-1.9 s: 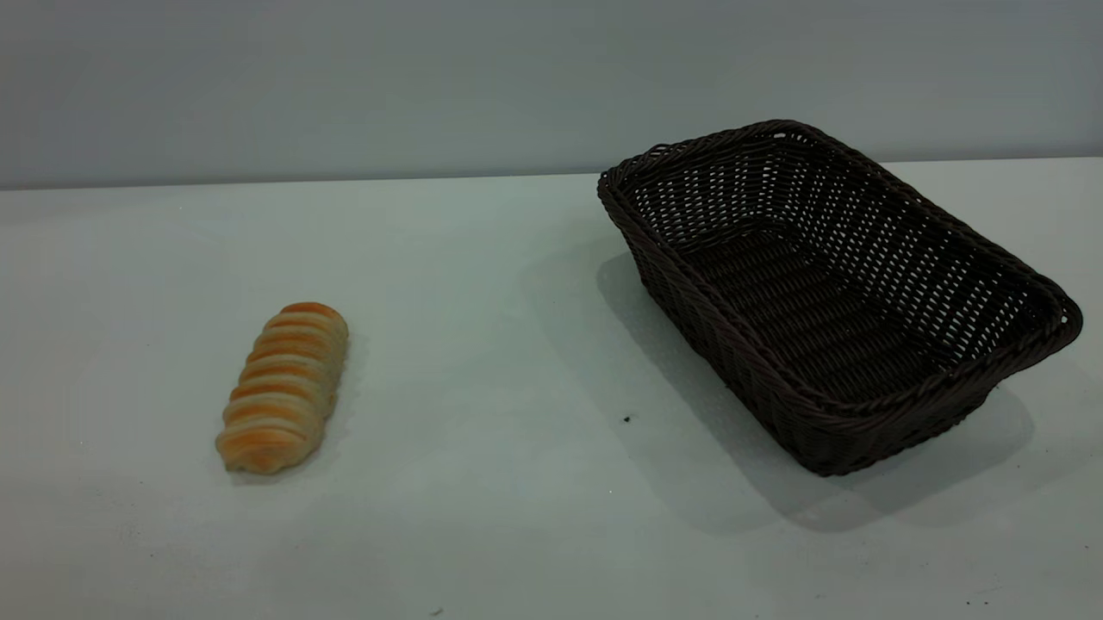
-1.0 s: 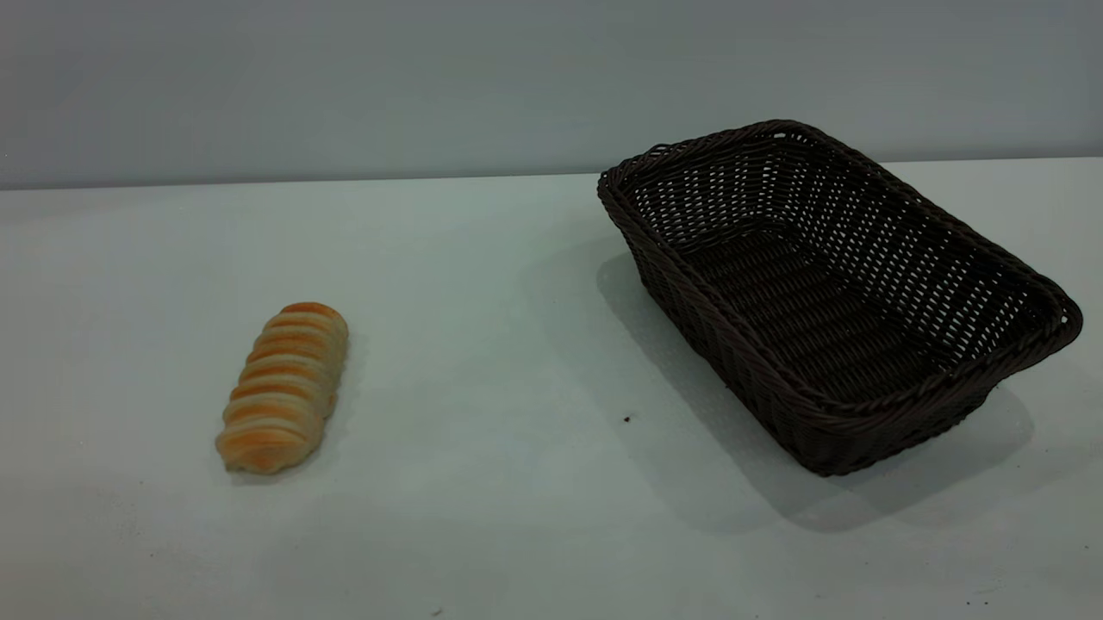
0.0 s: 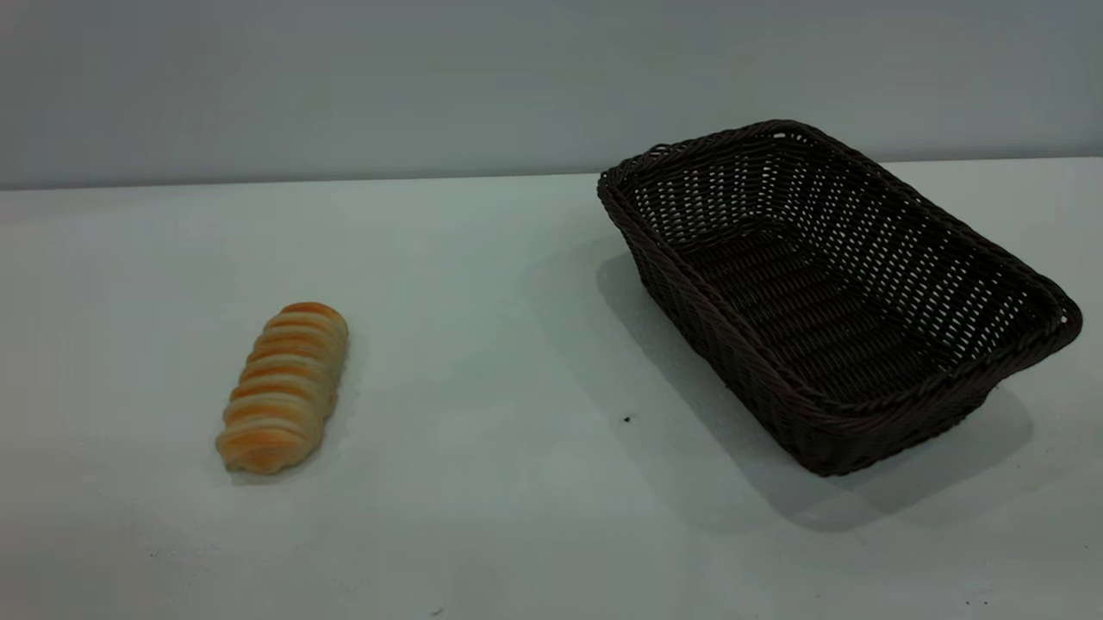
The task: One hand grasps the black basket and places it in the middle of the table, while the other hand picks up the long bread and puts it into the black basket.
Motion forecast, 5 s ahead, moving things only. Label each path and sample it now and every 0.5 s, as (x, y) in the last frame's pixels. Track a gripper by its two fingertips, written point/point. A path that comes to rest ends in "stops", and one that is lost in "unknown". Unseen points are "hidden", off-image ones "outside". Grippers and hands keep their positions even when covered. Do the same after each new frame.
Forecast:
black wicker basket: (838, 296) (838, 296) (838, 296) (838, 296) (838, 295) (822, 298) (705, 257) (619, 288) (610, 331) stops
robot's left gripper: outside outside outside outside outside outside outside outside outside (33, 263)/(123, 254) (181, 344)/(256, 342)
robot's right gripper: outside outside (1009, 223)/outside (916, 349)/(998, 426) (905, 363)/(970, 441) (914, 407)/(934, 433) (869, 366)/(879, 376) (802, 312)/(813, 315) (780, 335)/(795, 339) (831, 212)/(894, 214) outside

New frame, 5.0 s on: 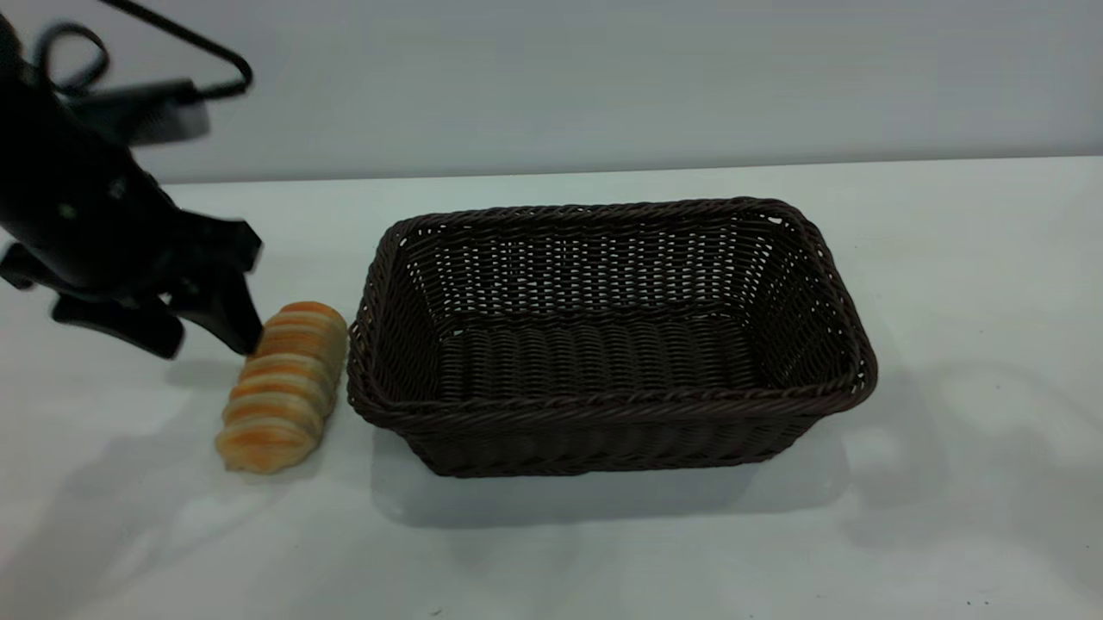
long ridged bread: (283, 387) (281, 384) (238, 299) (280, 200) (508, 238) (543, 320) (546, 339) stops
robot's left gripper: (175, 340)/(251, 338) (244, 388)/(311, 387) (261, 395)/(271, 395) (202, 134)/(212, 137) (506, 246)/(514, 251) (501, 268)/(563, 300) outside/(334, 5) outside outside outside outside

